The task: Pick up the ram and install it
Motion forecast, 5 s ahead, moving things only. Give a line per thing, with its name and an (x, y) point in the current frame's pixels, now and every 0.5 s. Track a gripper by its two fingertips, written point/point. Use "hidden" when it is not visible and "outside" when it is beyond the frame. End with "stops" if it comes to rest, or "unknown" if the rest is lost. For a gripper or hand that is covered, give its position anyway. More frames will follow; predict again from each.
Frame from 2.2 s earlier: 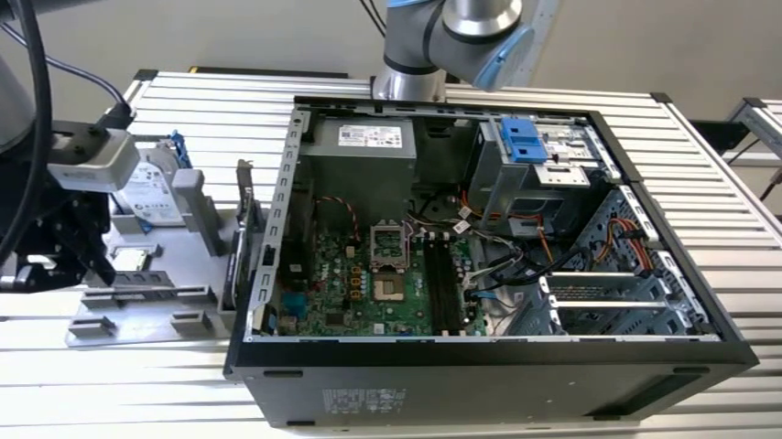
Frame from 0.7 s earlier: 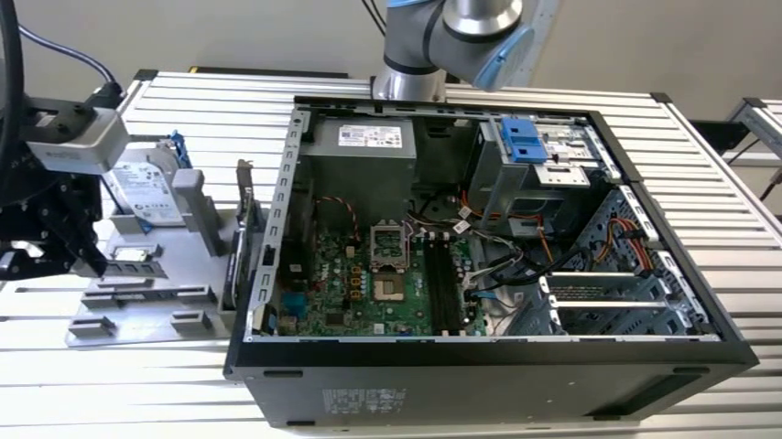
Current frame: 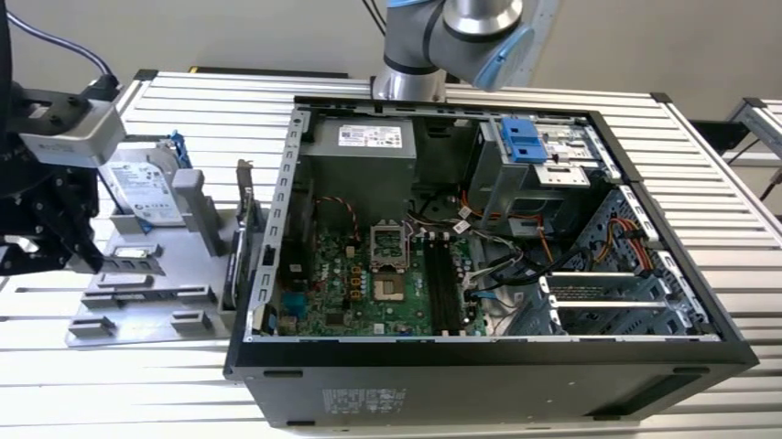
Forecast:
RAM stick: (88, 266) (86, 263) (83, 260) (81, 257) (79, 255) (77, 252) (75, 250) (72, 246) (70, 244) (67, 241) (65, 239)
gripper: (92, 268)/(92, 268) (90, 265)/(90, 265) (87, 263)/(87, 263) (85, 260)/(85, 260) (82, 257)/(82, 257) (80, 255)/(80, 255) (77, 252)/(77, 252) (75, 249)/(75, 249) (72, 247)/(72, 247) (70, 244)/(70, 244) (67, 241)/(67, 241)

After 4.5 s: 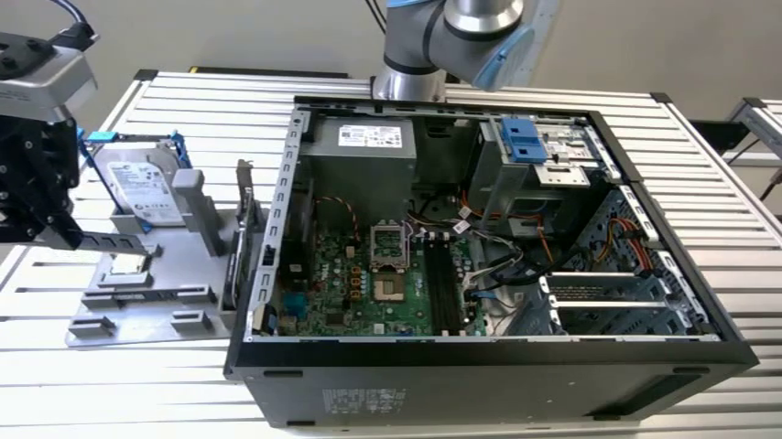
RAM stick: (67, 241) (65, 239) (62, 236) (60, 233) (57, 230) (55, 228) (56, 226) (56, 225) (57, 223) (59, 222) (67, 222)
gripper: (70, 244)/(70, 244) (67, 241)/(67, 241) (65, 238)/(65, 238) (62, 235)/(62, 235) (60, 232)/(60, 232) (58, 231)/(58, 231) (55, 228)/(55, 228) stops

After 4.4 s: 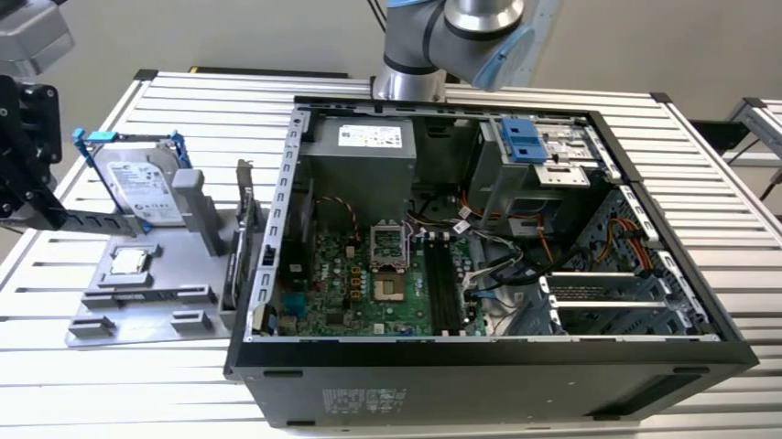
RAM stick: (57, 222) (65, 222) (73, 221) (81, 221) (89, 221) (99, 221) (110, 221) (121, 221) (134, 221) (147, 221) (159, 221)
gripper: (53, 224)/(53, 224) (56, 224)/(56, 224) (66, 224)/(66, 224) (80, 224)/(80, 224) (91, 224)/(91, 224) (102, 224)/(102, 224) (114, 224)/(114, 224) (126, 224)/(126, 224) (138, 224)/(138, 224) (151, 224)/(151, 224) (165, 224)/(165, 224)

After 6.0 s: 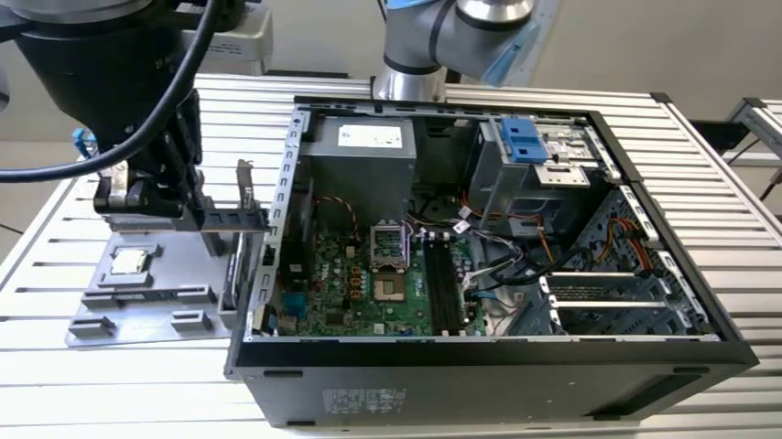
RAM stick: (188, 221) (202, 221) (216, 221) (231, 221) (243, 221) (252, 221) (261, 221) (263, 221) (265, 221) (269, 221) (275, 221)
gripper: (194, 224)/(194, 224) (209, 225)/(209, 225) (225, 225)/(225, 225) (241, 225)/(241, 225) (257, 225)/(257, 225) (268, 225)/(268, 225) (271, 225)/(271, 225) (271, 225)/(271, 225) (273, 225)/(273, 225) (278, 225)/(278, 225) (285, 225)/(285, 225)

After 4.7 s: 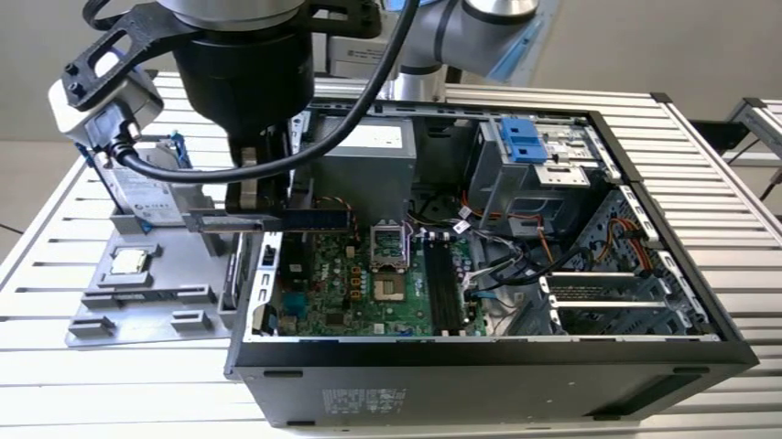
RAM stick: (271, 221) (277, 221) (283, 221) (290, 221) (297, 221) (304, 221) (311, 221) (317, 221) (323, 221) (329, 221) (335, 221)
gripper: (281, 225)/(281, 225) (287, 225)/(287, 225) (293, 225)/(293, 225) (299, 225)/(299, 225) (304, 225)/(304, 225) (312, 225)/(312, 225) (318, 225)/(318, 225) (323, 225)/(323, 225) (329, 225)/(329, 225) (335, 225)/(335, 225) (341, 225)/(341, 225)

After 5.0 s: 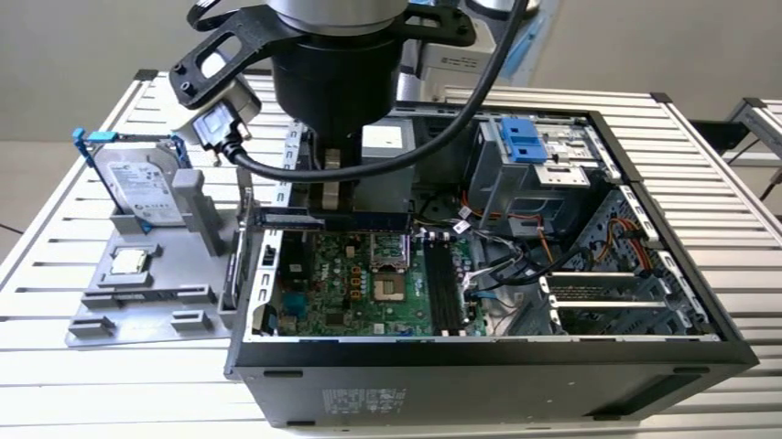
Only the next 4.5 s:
RAM stick: (335, 221) (341, 221) (346, 221) (352, 221) (358, 221) (364, 221) (371, 221) (377, 221) (385, 221) (392, 221)
gripper: (341, 225)/(341, 225) (346, 225)/(346, 225) (352, 225)/(352, 225) (358, 225)/(358, 225) (363, 225)/(363, 225) (369, 225)/(369, 225) (376, 225)/(376, 225) (382, 225)/(382, 225) (390, 225)/(390, 225) (398, 225)/(398, 225)

